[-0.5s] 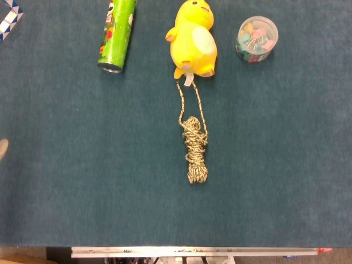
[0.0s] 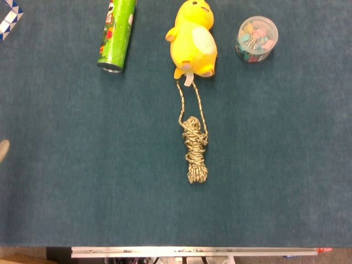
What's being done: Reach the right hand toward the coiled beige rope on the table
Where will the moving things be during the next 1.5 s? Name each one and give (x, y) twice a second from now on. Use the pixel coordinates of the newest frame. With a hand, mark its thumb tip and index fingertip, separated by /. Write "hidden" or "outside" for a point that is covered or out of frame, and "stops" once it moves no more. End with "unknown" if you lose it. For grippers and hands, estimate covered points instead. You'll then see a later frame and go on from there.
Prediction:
right robot hand: outside outside (287, 149)/(252, 125) (258, 168)/(219, 149)

